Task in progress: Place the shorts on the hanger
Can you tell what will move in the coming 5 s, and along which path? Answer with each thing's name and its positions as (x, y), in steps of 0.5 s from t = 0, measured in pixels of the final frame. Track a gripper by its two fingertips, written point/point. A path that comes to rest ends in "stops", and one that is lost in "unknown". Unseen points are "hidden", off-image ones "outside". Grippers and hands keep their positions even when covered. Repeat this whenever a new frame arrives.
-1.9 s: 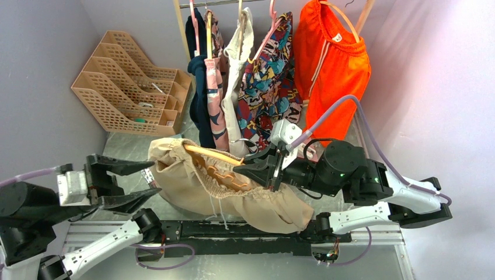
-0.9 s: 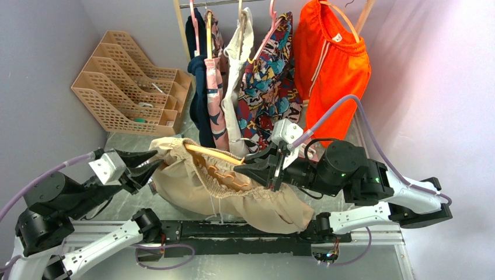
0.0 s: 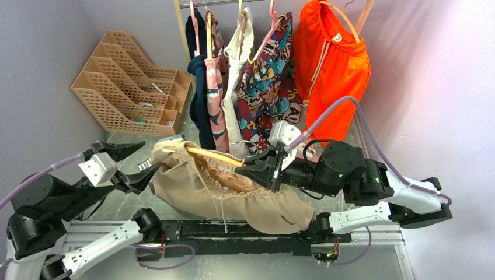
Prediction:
beige drawstring shorts: (231, 190) (231, 190) (229, 188) (228, 187) (231, 187) (230, 196) (230, 201) (230, 201) (229, 199) (227, 196) (225, 192)
light orange plastic hanger: (231, 172) (231, 172) (232, 172) (233, 172) (237, 169) (226, 177) (217, 182) (214, 180) (209, 175) (202, 172) (194, 168)
robot's left gripper: (147, 142)/(162, 160) (163, 148)/(169, 156) (153, 146)/(154, 147) (146, 135)/(146, 135) (136, 118)/(157, 147) (203, 137)/(203, 171) (211, 155)/(209, 178) (214, 171)/(213, 174) (202, 160)/(202, 163) (195, 158)/(195, 161) (195, 158)/(195, 161)
robot's right gripper: (237, 166)/(237, 163) (237, 166)/(238, 164) (237, 165)/(238, 162) (236, 169)/(237, 167) (241, 163)/(242, 160) (221, 174)/(222, 171) (218, 176)/(218, 174) (217, 174)/(218, 171) (226, 167)/(233, 148) (239, 152)/(248, 136) (241, 147)/(243, 144)

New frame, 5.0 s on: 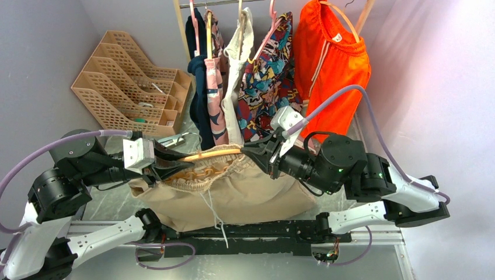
beige drawstring shorts: (225, 192) (223, 192) (223, 196) (224, 200) (224, 202) (225, 201) (223, 175) (220, 169) (220, 184) (221, 185) (213, 195)
light orange plastic hanger: (193, 168) (189, 170) (199, 174) (203, 178) (203, 180) (206, 181) (239, 155) (238, 146) (219, 151) (231, 155) (236, 173)
robot's left gripper: (195, 158)/(195, 161) (189, 160)/(189, 163) (196, 166)/(196, 169) (200, 173)/(200, 175) (201, 174)/(200, 177) (201, 163)/(200, 182) (137, 132)/(150, 162) (45, 117)/(71, 145) (57, 115)/(82, 142) (63, 113)/(89, 139) (53, 114)/(79, 140)
robot's right gripper: (242, 146)/(244, 144) (246, 146)/(247, 144) (229, 156)/(237, 135) (208, 184)/(210, 169) (205, 179)/(207, 169) (203, 178)/(203, 175) (220, 152)/(221, 148) (260, 124)/(260, 120) (221, 155)/(222, 151) (228, 154)/(228, 150) (233, 169)/(232, 164)

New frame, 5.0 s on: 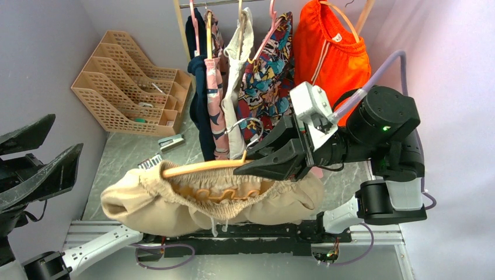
beige drawstring shorts: (212, 196) (231, 195) (235, 187) (243, 197) (247, 205) (242, 207) (241, 208) stops
light orange plastic hanger: (236, 175) (221, 159) (259, 153) (234, 163) (229, 175) (222, 178) (218, 177) (217, 177) (211, 176) stops
robot's left gripper: (53, 114)/(80, 140) (57, 114)/(84, 140) (74, 107)/(100, 136) (149, 121)/(161, 156) (207, 145)/(207, 169) (219, 154)/(218, 174) (218, 166)/(217, 173) (217, 171)/(217, 173) (211, 170)/(211, 173) stops
robot's right gripper: (234, 166)/(233, 161) (222, 157)/(222, 152) (258, 148)/(259, 144) (232, 159)/(233, 155) (230, 170)/(230, 167) (222, 174)/(222, 171) (218, 172)/(219, 169) (217, 173)/(218, 170) (226, 178)/(230, 160) (226, 175)/(231, 159) (222, 179)/(227, 164)

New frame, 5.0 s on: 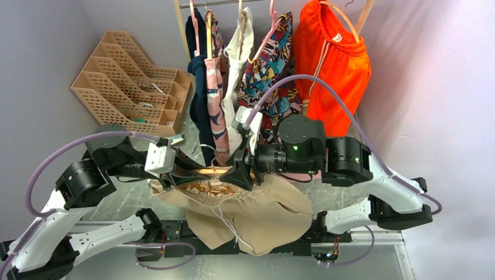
beige drawstring shorts: (237, 207) (237, 207) (238, 207) (238, 207) (238, 207) (246, 204) (258, 193) (261, 191) (256, 187) (254, 186) (257, 191)
light orange plastic hanger: (211, 177) (211, 176) (212, 176) (213, 176) (213, 176) (226, 170) (246, 155) (247, 150) (245, 141) (242, 138) (245, 149)
robot's left gripper: (212, 172)/(212, 175) (213, 171)/(212, 174) (214, 171)/(214, 173) (215, 170)/(214, 173) (214, 170)/(214, 172) (202, 143)/(206, 179) (187, 140)/(196, 175) (207, 149)/(211, 172) (219, 144)/(224, 151) (227, 156)/(232, 158) (181, 144)/(187, 153)
robot's right gripper: (220, 176)/(225, 162) (210, 171)/(213, 163) (210, 168)/(210, 166) (210, 173)/(212, 163) (211, 168)/(212, 165) (224, 164)/(224, 161) (248, 146)/(249, 144) (248, 141)/(249, 139) (246, 129)/(248, 128) (239, 129)/(241, 127) (268, 149)/(269, 146)

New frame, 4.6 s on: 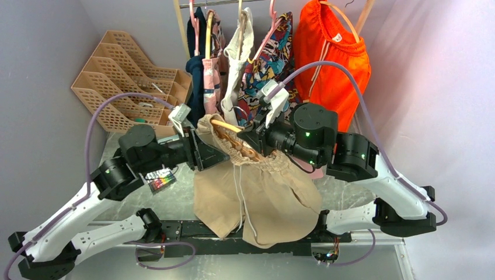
beige drawstring shorts: (254, 186) (258, 193) (258, 188) (255, 152) (292, 143) (313, 150) (318, 155) (314, 151) (296, 149) (303, 134) (311, 114)
light orange plastic hanger: (241, 138) (246, 153) (260, 157) (305, 130) (342, 127) (341, 128) (341, 123) (324, 102) (296, 81) (326, 71) (326, 60)
robot's left gripper: (224, 153)/(229, 156) (171, 141)/(178, 151) (161, 131)/(173, 141) (150, 130)/(163, 139) (167, 129)/(180, 138) (174, 130)/(187, 139) (187, 135)/(200, 143) (188, 140)/(200, 148) (179, 140)/(194, 147) (161, 137)/(183, 144) (164, 122)/(191, 131)
robot's right gripper: (240, 131)/(241, 130) (280, 149)/(281, 146) (254, 151)/(255, 148) (316, 113)/(316, 110) (352, 100)/(353, 97) (341, 119)/(342, 117) (338, 111)/(341, 110) (336, 88)/(338, 88) (284, 66)/(286, 65) (322, 71)/(324, 72) (320, 56)/(322, 56)

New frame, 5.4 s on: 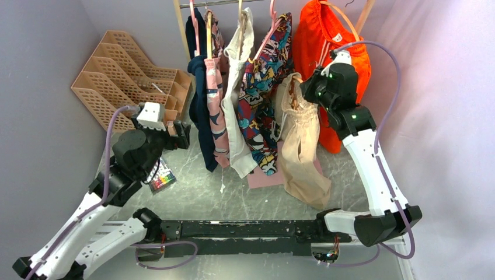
light orange plastic hanger: (306, 97) (304, 98) (299, 101) (296, 104) (296, 104) (305, 102) (313, 102) (312, 104) (316, 103) (312, 92) (315, 87)
wooden clothes rack: (271, 58) (271, 58) (271, 58) (271, 58) (271, 58) (273, 60) (275, 64) (267, 74) (261, 81) stops
navy shorts: (200, 97) (200, 97) (200, 97) (200, 97) (201, 97) (203, 99) (212, 105) (206, 117) (201, 126) stops
pink patterned shorts: (217, 97) (217, 97) (217, 97) (217, 97) (217, 97) (220, 99) (229, 108) (227, 121) (224, 132) stops
white shorts: (237, 94) (237, 94) (237, 94) (237, 94) (238, 94) (240, 95) (246, 97) (243, 102) (239, 111) stops
multicolour comic-print shorts: (267, 93) (267, 93) (267, 93) (267, 93) (267, 93) (268, 95) (272, 99) (269, 105) (266, 111) stops
bright orange shorts: (332, 71) (332, 71) (332, 71) (332, 71) (332, 71) (333, 71) (333, 71) (326, 74) (321, 75) stops
robot's left gripper: (163, 121)/(189, 125) (153, 107)/(172, 102) (170, 88)/(187, 91) (179, 79)/(195, 85) (193, 72)/(205, 79) (199, 78)/(203, 81) (206, 91)/(210, 93) (199, 106)/(204, 109) (192, 117)/(197, 120) (177, 126)/(197, 136) (150, 130)/(173, 135)
robot's right gripper: (303, 85)/(305, 85) (304, 88)/(305, 88) (300, 92)/(301, 93) (296, 95)/(298, 95) (295, 98)/(297, 98) (304, 96)/(305, 96) (313, 94)/(315, 94) (312, 98)/(314, 98) (317, 97)/(319, 97) (310, 88)/(312, 89) (343, 50)/(345, 50)

